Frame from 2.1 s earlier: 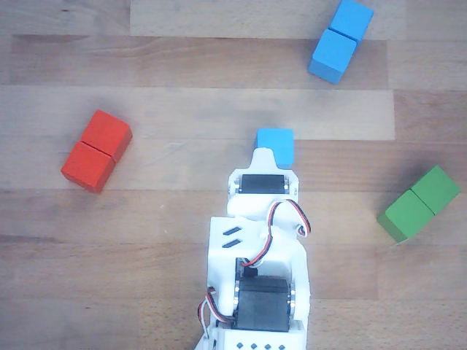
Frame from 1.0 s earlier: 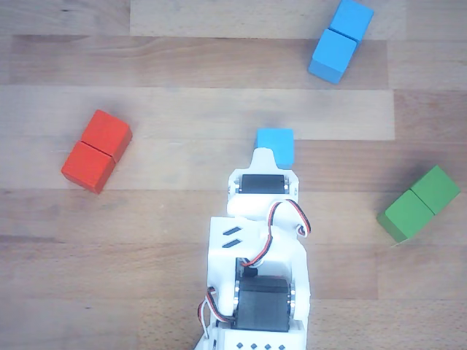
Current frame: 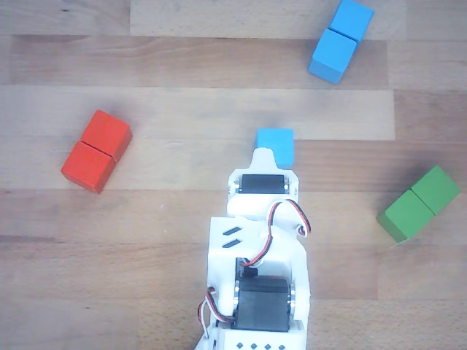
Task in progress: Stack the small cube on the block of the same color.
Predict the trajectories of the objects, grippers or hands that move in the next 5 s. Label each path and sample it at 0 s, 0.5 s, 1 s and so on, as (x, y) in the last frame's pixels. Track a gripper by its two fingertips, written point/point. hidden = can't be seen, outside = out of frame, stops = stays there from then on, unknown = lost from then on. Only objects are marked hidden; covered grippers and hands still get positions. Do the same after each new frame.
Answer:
white robot gripper: (263, 149)/(263, 159) (263, 149)/(263, 159) (263, 149)/(263, 159) (263, 149)/(263, 159) (263, 149)/(263, 159) (263, 149)/(263, 159) (263, 145)/(263, 155) (264, 136)/(264, 147) (266, 120)/(266, 137) (267, 145)/(267, 183) (268, 133)/(268, 182)

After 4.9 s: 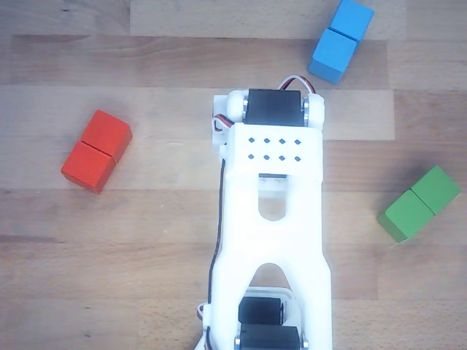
white robot gripper: (268, 135)/(268, 184) (268, 127)/(268, 175) (273, 127)/(271, 170) (278, 127)/(275, 166) (280, 130)/(277, 161) (289, 102)/(286, 129) (314, 52)/(310, 79) (336, 28)/(329, 55) (338, 26)/(331, 53) (338, 24)/(331, 52) (339, 18)/(331, 53)

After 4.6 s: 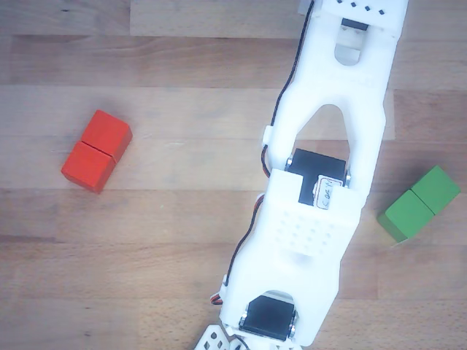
white robot gripper: (338, 24)/(331, 52) (339, 17)/(331, 53) (346, 12)/(336, 54) (376, 19)/(361, 61) (427, 46)/(404, 84) (357, 78)/(344, 117) (295, 115)/(291, 146) (259, 156)/(259, 171) (257, 165)/(257, 177) (264, 166)/(263, 178) (262, 166)/(262, 178)

